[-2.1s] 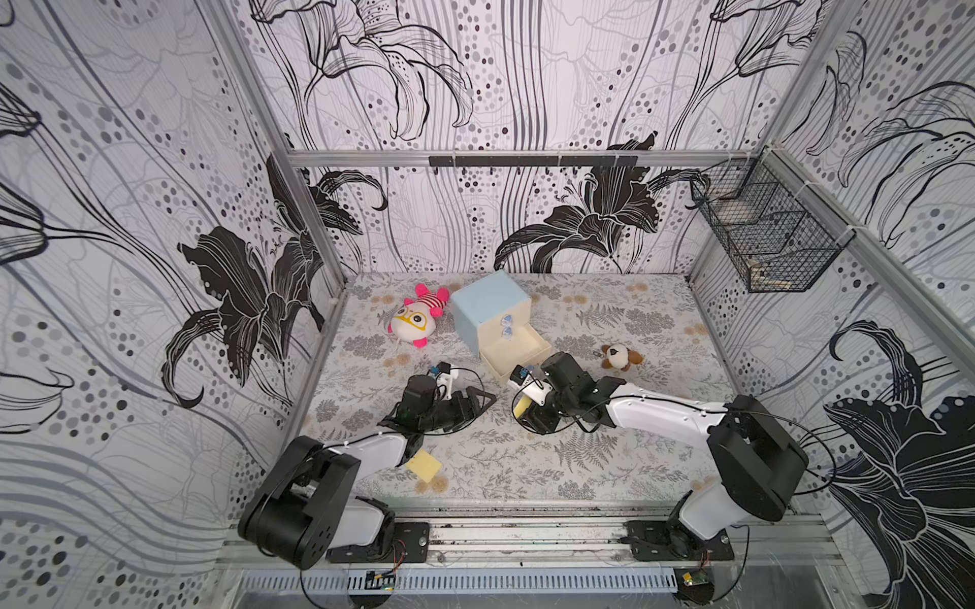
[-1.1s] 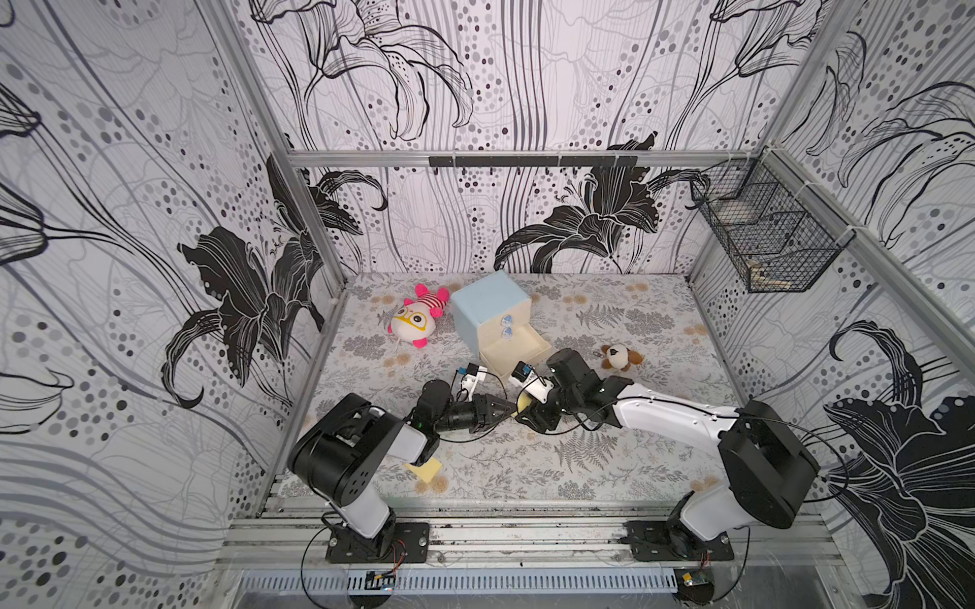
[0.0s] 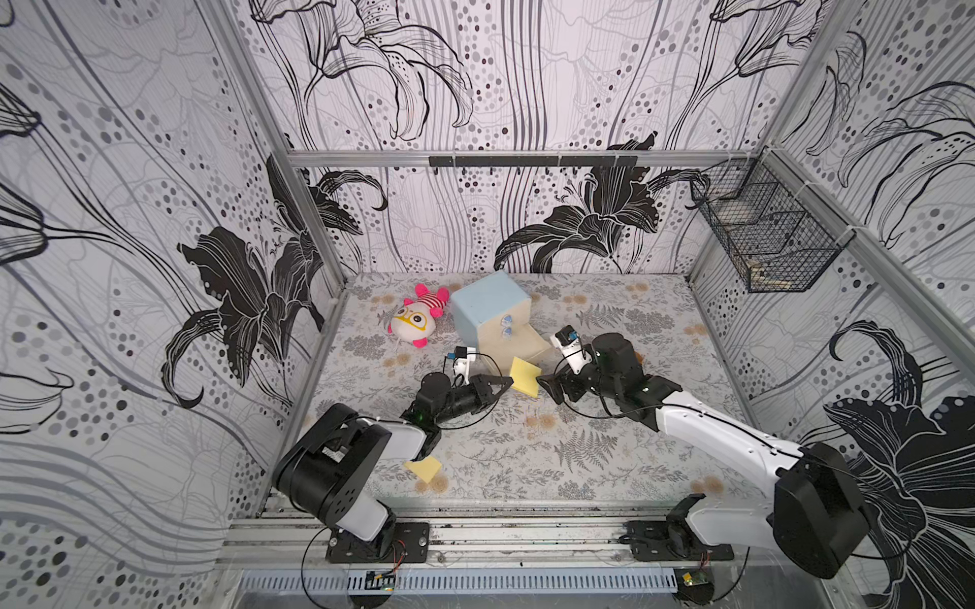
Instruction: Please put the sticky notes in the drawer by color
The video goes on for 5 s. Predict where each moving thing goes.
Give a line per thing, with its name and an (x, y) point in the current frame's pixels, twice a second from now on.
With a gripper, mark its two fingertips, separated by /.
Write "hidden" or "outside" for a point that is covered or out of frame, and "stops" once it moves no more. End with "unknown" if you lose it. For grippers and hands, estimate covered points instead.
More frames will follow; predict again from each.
yellow sticky note pad: (524, 376) (509, 353) (512, 352) (512, 353) stops
robot's left gripper: (510, 382)/(512, 381) (496, 362)/(497, 360) (502, 359)/(503, 356) (502, 359)/(504, 354) (489, 367)/(497, 348) (431, 410)/(455, 381) (400, 458)/(428, 429) (403, 469)/(426, 445) stops
robot's right gripper: (537, 380)/(562, 357) (543, 375)/(571, 355) (545, 377)/(573, 357) (547, 380)/(575, 360) (545, 383)/(572, 363) (531, 394)/(555, 373) (515, 396)/(538, 373) stops

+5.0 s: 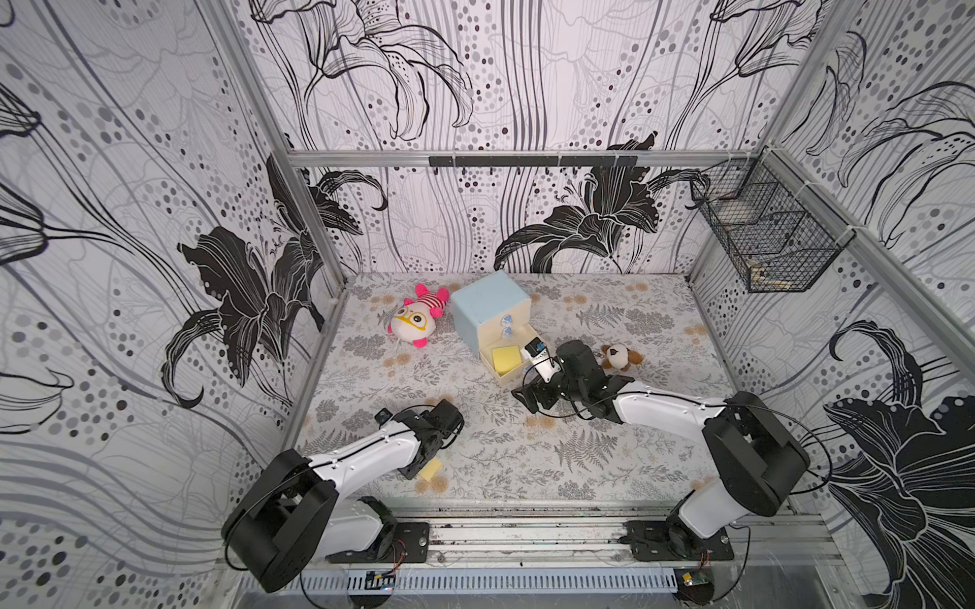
yellow sticky note pad: (427, 467) (439, 446) (462, 416) (474, 403) (476, 402) (487, 390) (504, 366) (510, 355) stops
robot's left gripper: (406, 465)/(423, 449) (418, 446)/(434, 429) (443, 412)/(458, 397) (457, 399)/(471, 384) (460, 398)/(475, 383) (452, 400)/(479, 374) (439, 372)/(471, 355) (441, 365)/(475, 352) (440, 365)/(472, 349) (453, 320)/(478, 298) (461, 331)/(480, 312)
robot's right gripper: (513, 393)/(536, 371) (506, 400)/(527, 381) (487, 414)/(503, 402) (481, 413)/(491, 407) (482, 408)/(485, 407) (486, 407)/(487, 407) (518, 371)/(519, 371) (516, 354)/(518, 355) (528, 341)/(543, 345) (556, 383)/(571, 383) (549, 389)/(552, 389)

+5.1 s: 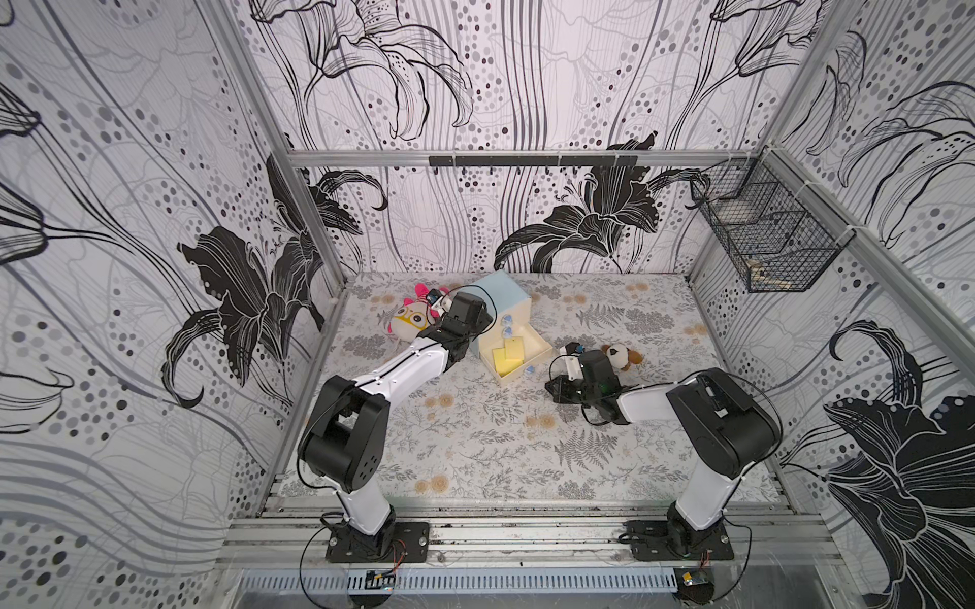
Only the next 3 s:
cream plastic drawer: (516, 353) (512, 349) (501, 338) stops
robot's left gripper: (462, 329)/(480, 311) (466, 325)/(480, 311) (467, 325)/(481, 311) (467, 325)/(482, 310) (467, 325)/(482, 310) (453, 328)/(481, 308) (410, 347)/(447, 339)
robot's right gripper: (546, 386)/(548, 386) (529, 353)/(530, 354) (516, 337)/(518, 337) (517, 337)/(519, 337) (514, 331)/(516, 331) (538, 345)/(557, 344) (602, 333)/(639, 333)

